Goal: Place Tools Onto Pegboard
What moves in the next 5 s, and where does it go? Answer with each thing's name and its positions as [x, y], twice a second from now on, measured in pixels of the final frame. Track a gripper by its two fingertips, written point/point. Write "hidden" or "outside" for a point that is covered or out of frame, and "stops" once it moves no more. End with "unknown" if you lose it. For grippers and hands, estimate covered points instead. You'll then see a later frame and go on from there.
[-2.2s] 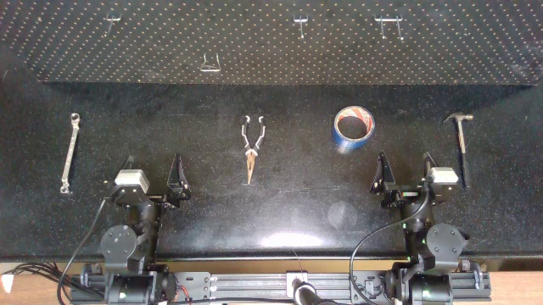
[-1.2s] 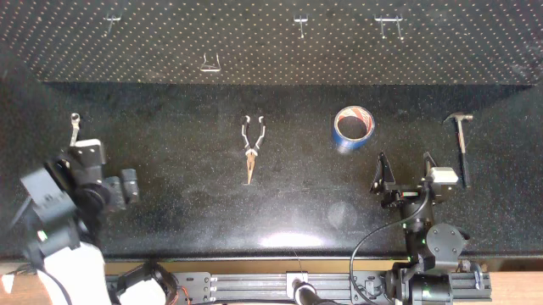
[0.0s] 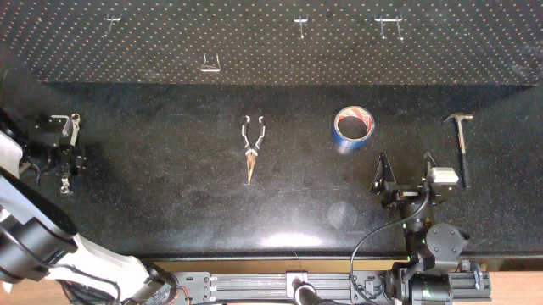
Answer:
silver ring wrench: [70, 153] [90, 138] [126, 80] [124, 72] [121, 58] [128, 48] stops
needle-nose pliers: [252, 147] [252, 147] [252, 147] [252, 147] [252, 147] [252, 147] [252, 147] [252, 147] [224, 109] [181, 53] hidden
robot's left gripper: [54, 162]/[87, 163] [106, 140]/[107, 140] [129, 88]/[130, 88] [128, 81]/[128, 81] [125, 73]/[125, 72] [237, 157]/[282, 154] [230, 134]/[269, 133] [236, 134]/[272, 134] [241, 105]/[265, 107] [161, 36]/[187, 26] [181, 29]/[206, 22]

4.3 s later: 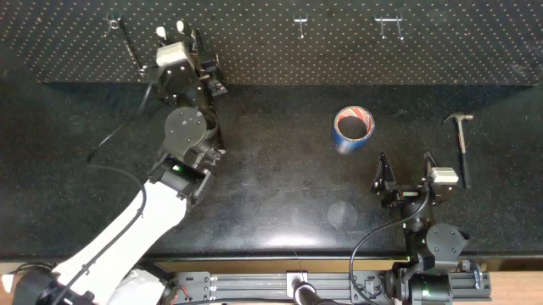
needle-nose pliers: [181, 53] hidden hidden [210, 60] stops
blue tape roll: [353, 128] [353, 128] [353, 128] [353, 128] [353, 128] [353, 128] [353, 128] [339, 83] [326, 62] [314, 50] [303, 38]
robot's left gripper: [166, 38]/[194, 29] [182, 35]/[207, 28] [185, 37]/[216, 28] [130, 150]/[173, 149] [137, 156]/[179, 154] stops
robot's right gripper: [381, 153]/[422, 153] [381, 153]/[422, 153] [381, 153]/[422, 153] [381, 153]/[422, 153] [383, 153]/[423, 154] [335, 114]/[367, 110] [320, 125]/[343, 118] [335, 79]/[337, 78] [277, 37]/[279, 37] [275, 33]/[276, 32] [265, 49]/[275, 48]

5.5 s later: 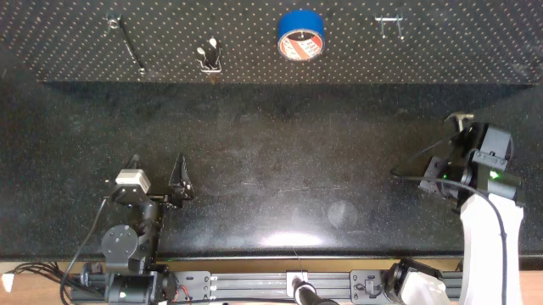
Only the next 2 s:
claw hammer: [462, 147] [462, 147] [464, 147] [431, 86] [389, 47]
robot's right gripper: [423, 170]/[440, 179] [458, 158]/[482, 162] [465, 158]/[468, 158] [394, 89]/[396, 89] [365, 65]/[400, 58]

